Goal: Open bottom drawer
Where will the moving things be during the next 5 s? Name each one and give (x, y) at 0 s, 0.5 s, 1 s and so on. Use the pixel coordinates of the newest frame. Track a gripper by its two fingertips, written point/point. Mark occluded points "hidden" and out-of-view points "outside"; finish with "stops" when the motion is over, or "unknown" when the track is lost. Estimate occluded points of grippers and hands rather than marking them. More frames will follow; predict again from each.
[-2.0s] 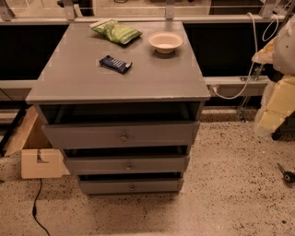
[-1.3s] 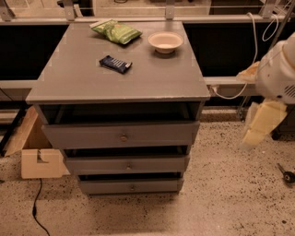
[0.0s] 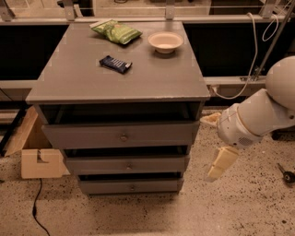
robot gripper with yellow fingers: (200, 120)/(209, 180) (187, 137)/(199, 194) (180, 147)/(192, 200) (177, 153)/(187, 204) (173, 159)/(183, 207) (172, 168)/(182, 212) (171, 173)/(179, 216) (168, 177)/(177, 218) (166, 178)/(176, 219) (159, 181)/(170, 219) (155, 181)/(166, 217)

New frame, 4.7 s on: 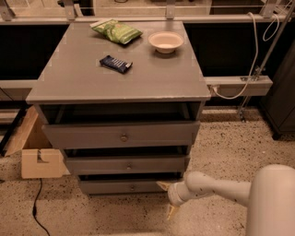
robot gripper with yellow fingers: (157, 183)/(168, 219) (154, 180)/(164, 216) (153, 178)/(162, 212) (153, 175)/(160, 209) (153, 174)/(158, 207) (154, 174)/(158, 205) (155, 178)/(157, 202) (155, 183)/(156, 196) (155, 184)/(156, 193) (155, 185)/(157, 196) (154, 183)/(158, 203)

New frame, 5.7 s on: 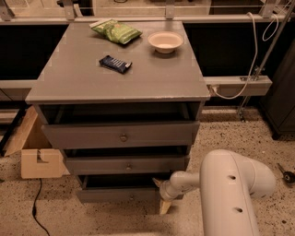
gray drawer with round knob: (130, 189) (130, 189) (130, 189) (130, 193) (130, 196) (130, 196) (130, 196) (130, 196) (130, 196) (130, 199) (130, 204)
robot gripper with yellow fingers: (153, 179)/(162, 214) (150, 181)/(159, 215) (147, 184)/(156, 216) (147, 190)/(151, 207) (147, 197)/(150, 210) (147, 193)/(152, 212) (147, 187)/(157, 221) (148, 190)/(157, 226) (148, 194)/(152, 225) (148, 200)/(148, 224) (148, 211)/(148, 224)

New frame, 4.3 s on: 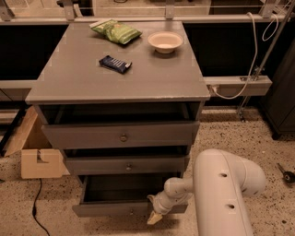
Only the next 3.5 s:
gray drawer with round knob: (130, 197) (130, 202) (130, 204) (130, 205) (130, 207) (130, 208) stops
robot gripper with yellow fingers: (147, 196)/(148, 224) (148, 207)/(148, 224) (148, 212)/(149, 225) (149, 214)/(149, 227) (149, 216)/(149, 229) (150, 218)/(150, 231) (151, 219)/(150, 232) (152, 220)/(151, 233)

